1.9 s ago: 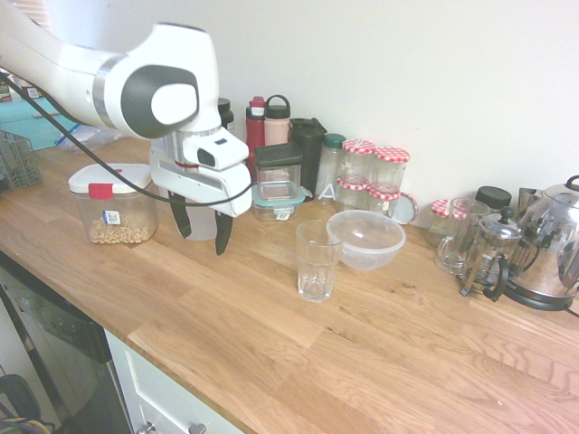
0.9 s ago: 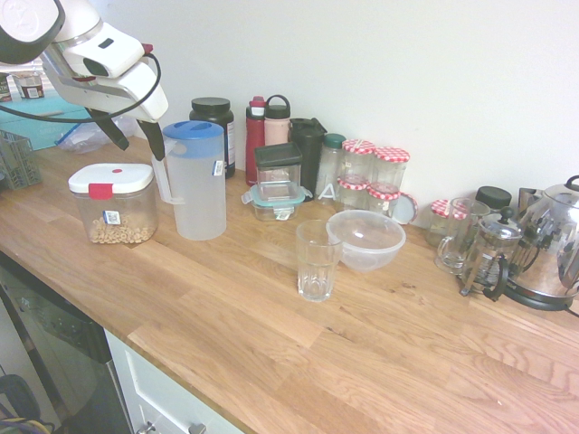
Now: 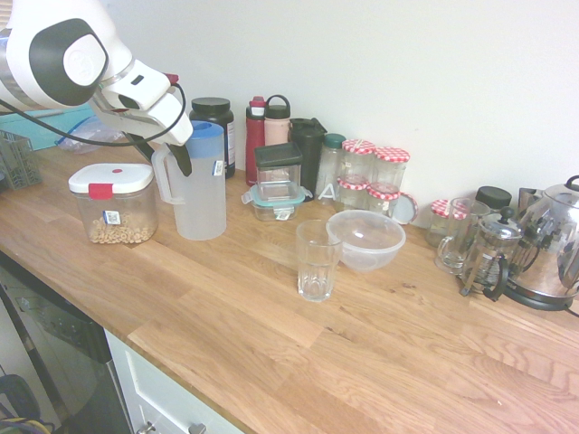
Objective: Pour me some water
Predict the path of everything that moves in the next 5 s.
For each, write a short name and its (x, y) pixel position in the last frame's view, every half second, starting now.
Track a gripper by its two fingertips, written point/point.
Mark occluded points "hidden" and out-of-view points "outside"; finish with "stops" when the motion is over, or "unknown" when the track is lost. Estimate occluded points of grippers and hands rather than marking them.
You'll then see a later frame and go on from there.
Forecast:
translucent pitcher with blue lid: (194, 180) (195, 180) (196, 180) (187, 165) (189, 158) (209, 162) (262, 173) (323, 186) (376, 217) (387, 260) (386, 274)
gripper: (186, 168)/(157, 159) (185, 166)/(163, 159) (179, 165)/(168, 162) (174, 160)/(171, 159) (157, 131)/(153, 130) (200, 128)/(194, 127) (271, 123)/(264, 122) (356, 152)/(350, 152) (416, 173)/(410, 174) (418, 200)/(413, 201) (405, 216)/(400, 218)

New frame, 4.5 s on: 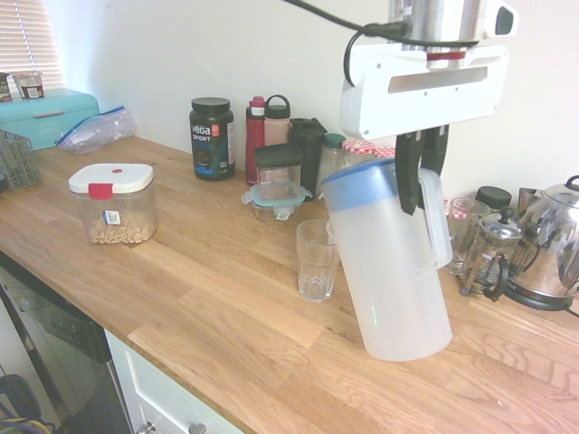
translucent pitcher with blue lid: (387, 259) (386, 273) (389, 280) (392, 277) (388, 238) (398, 188) (384, 170) (292, 173) (217, 156) (193, 160) (197, 171)
gripper: (420, 197)/(415, 199) (405, 216)/(400, 218) (405, 214)/(402, 217) (401, 209)/(397, 211) (398, 189)/(394, 191) (447, 131)/(441, 133) (418, 131)/(409, 131) (286, 155)/(278, 154) (190, 127)/(184, 127) (170, 140)/(165, 140) (181, 158)/(177, 157)

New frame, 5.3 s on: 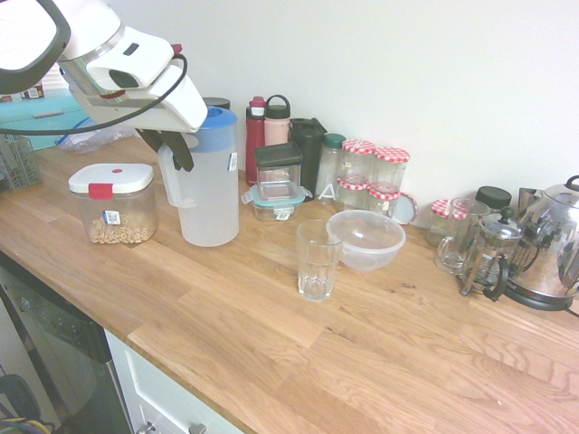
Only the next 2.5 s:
translucent pitcher with blue lid: (204, 175) (202, 180) (200, 185) (201, 187) stops
gripper: (186, 164)/(183, 163) (184, 164)/(180, 164) (181, 174)/(177, 174) (185, 179)/(182, 178) (191, 180)/(181, 178) (177, 176)/(151, 171)

